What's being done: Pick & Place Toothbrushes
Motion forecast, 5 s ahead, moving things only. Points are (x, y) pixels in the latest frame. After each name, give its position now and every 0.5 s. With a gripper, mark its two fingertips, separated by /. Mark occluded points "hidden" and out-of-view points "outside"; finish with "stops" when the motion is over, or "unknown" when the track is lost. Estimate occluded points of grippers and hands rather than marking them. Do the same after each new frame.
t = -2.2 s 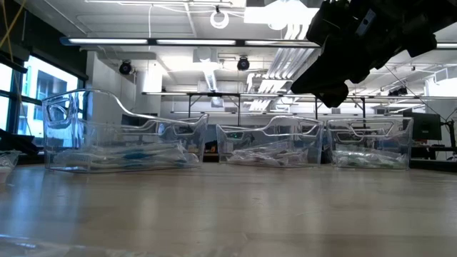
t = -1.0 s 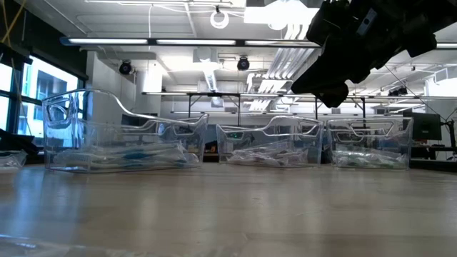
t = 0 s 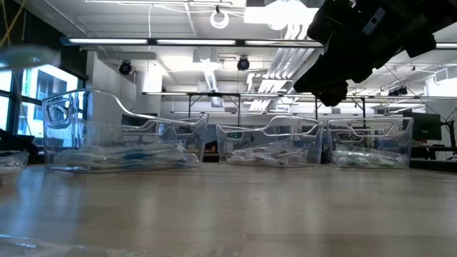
wrapped green toothbrush: (18, 58) (9, 11) (144, 2) hidden hidden (283, 3) (285, 2) (286, 3) (291, 6) (301, 9) (327, 26)
robot's right gripper: (295, 87)/(295, 88) (288, 55)/(287, 55) outside outside outside outside outside outside outside (284, 2)/(283, 4) (312, 32)/(312, 33)

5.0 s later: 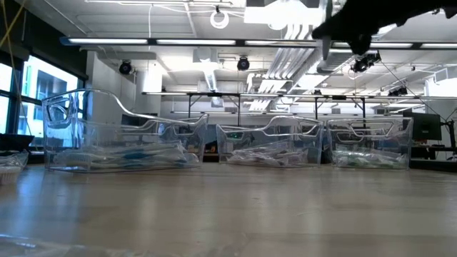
wrapped green toothbrush: (327, 26) (332, 63) (338, 91) (346, 128) (354, 152) stops
robot's right gripper: (312, 32)/(312, 33) (329, 81)/(329, 81) (335, 106)/(336, 106) (341, 123)/(346, 125) (336, 106)/(347, 109) (330, 42)/(330, 47) (342, 27)/(342, 28) (336, 31)/(336, 31) (346, 24)/(346, 24) (344, 27)/(344, 27) (348, 39)/(348, 39)

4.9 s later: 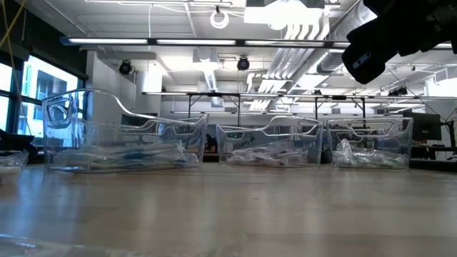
wrapped purple toothbrush: (4, 175) (4, 175) (4, 175) (4, 175) (5, 176) (6, 178) (11, 179) (26, 181) (37, 169) (76, 123) (173, 64)
robot's left gripper: outside outside outside outside outside outside outside outside outside (54, 116)/(54, 116) (184, 42)/(184, 42)
robot's right gripper: (348, 37)/(347, 37) (348, 40)/(348, 40) (348, 41)/(347, 41) (348, 40)/(347, 41) (348, 41)/(347, 41) (348, 43)/(348, 43) (352, 46)/(352, 46) (354, 47)/(354, 47) (354, 47)/(354, 47) (353, 46)/(353, 47) (353, 42)/(353, 42)

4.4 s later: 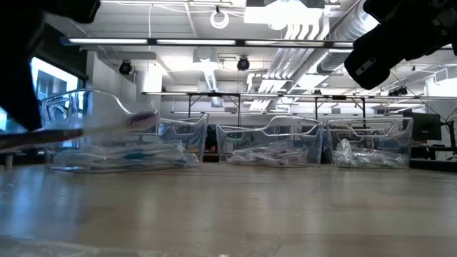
wrapped purple toothbrush: (57, 135) (154, 76) (251, 16) (280, 4) (293, 4) (298, 4) (299, 3) (300, 6) (300, 12) (300, 18) (286, 34)
robot's left gripper: (33, 129)/(33, 129) (156, 58)/(156, 58) outside outside outside outside outside outside outside outside outside
robot's right gripper: (354, 46)/(354, 47) (353, 45)/(353, 45) outside outside outside outside outside outside outside (298, 5)/(297, 7) (276, 45)/(276, 46)

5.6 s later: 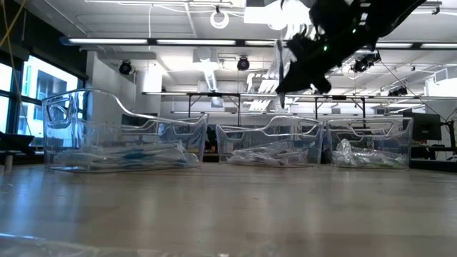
wrapped purple toothbrush: (281, 75) (277, 111) (278, 150) stops
robot's right gripper: (278, 89)/(279, 90) (277, 127)/(278, 128) (273, 124)/(279, 129) (270, 104)/(276, 111) (282, 35)/(282, 45) outside outside outside outside outside outside

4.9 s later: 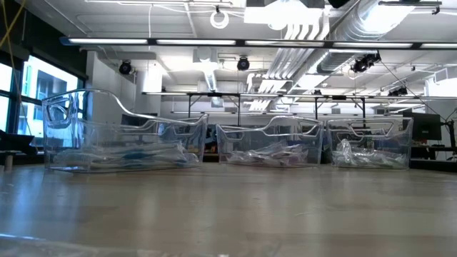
robot's left gripper: outside (170, 7)/outside outside outside outside outside outside outside outside outside outside

